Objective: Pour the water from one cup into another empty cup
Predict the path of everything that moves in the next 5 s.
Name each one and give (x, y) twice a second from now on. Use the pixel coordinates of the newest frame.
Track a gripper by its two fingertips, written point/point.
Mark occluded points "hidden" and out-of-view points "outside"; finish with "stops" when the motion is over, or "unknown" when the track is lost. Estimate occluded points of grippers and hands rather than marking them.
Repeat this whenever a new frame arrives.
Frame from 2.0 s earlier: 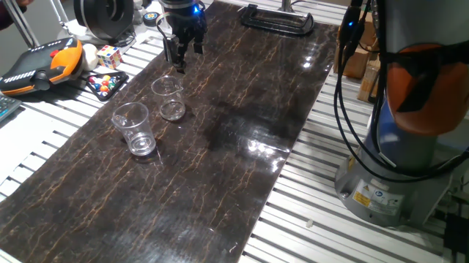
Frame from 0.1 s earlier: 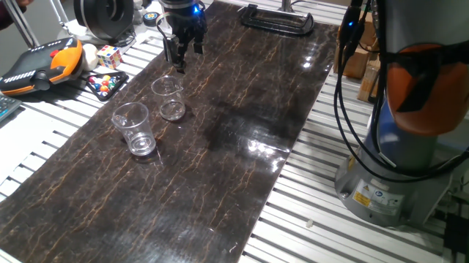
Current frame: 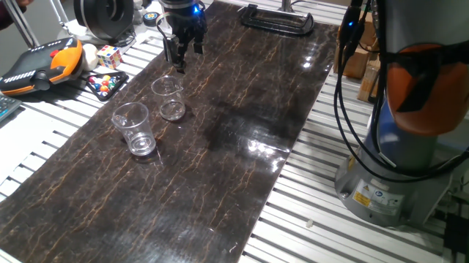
gripper: (181, 72)/(199, 54) (181, 72)/(199, 54) (181, 72)/(199, 54) (183, 71)/(198, 59) (188, 69)/(194, 65) (191, 67)/(191, 67) (191, 67)/(191, 67) (191, 67)/(191, 67) (190, 68)/(190, 68) (187, 72)/(187, 72) (180, 76)/(180, 76)

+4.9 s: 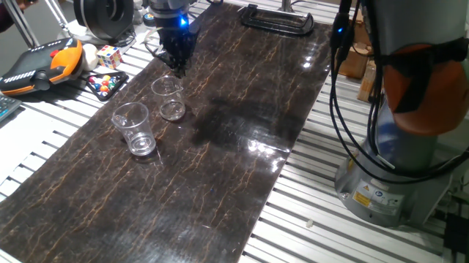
gripper: (182, 75)/(182, 75) (173, 76)/(173, 76) (171, 75)/(172, 75) stops

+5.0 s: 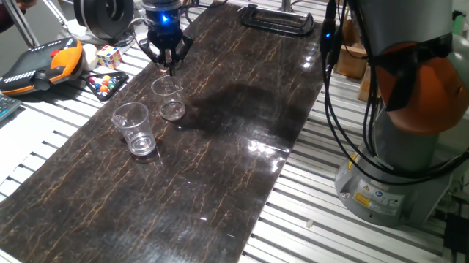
gripper: (170, 75)/(170, 75) (169, 75)/(169, 75) (167, 77)/(167, 77) (168, 78)/(168, 78) (168, 77)/(168, 77) (165, 78)/(165, 78) (160, 79)/(161, 79) (150, 81)/(150, 81) (148, 81)/(148, 81) (142, 84)/(143, 84) (141, 85)/(141, 85)

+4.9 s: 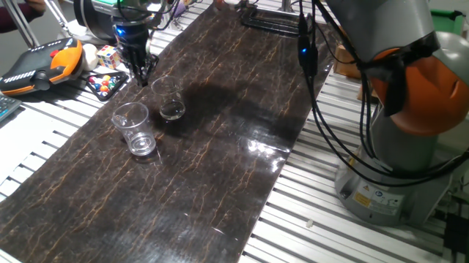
gripper: (141, 85)/(141, 85) (141, 85)/(141, 85) (141, 83)/(141, 83) (141, 83)/(141, 83) (141, 83)/(141, 83) (141, 83)/(141, 83) (135, 84)/(135, 84) (134, 84)/(134, 84) (132, 85)/(132, 85) (130, 85)/(130, 85) (129, 89)/(129, 89)

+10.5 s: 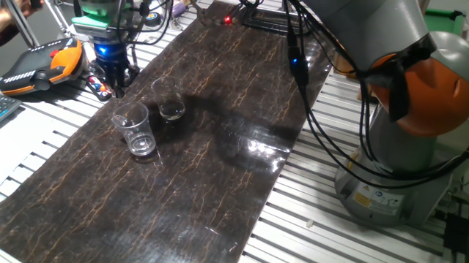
gripper: (118, 95)/(118, 95) (118, 95)/(118, 95) (118, 96)/(118, 96) (116, 95)/(116, 95) (116, 97)/(116, 97) (116, 100)/(116, 100) (117, 101)/(117, 101) (117, 103)/(117, 103) (117, 105)/(117, 104) (116, 110)/(120, 107) (113, 109)/(123, 104)

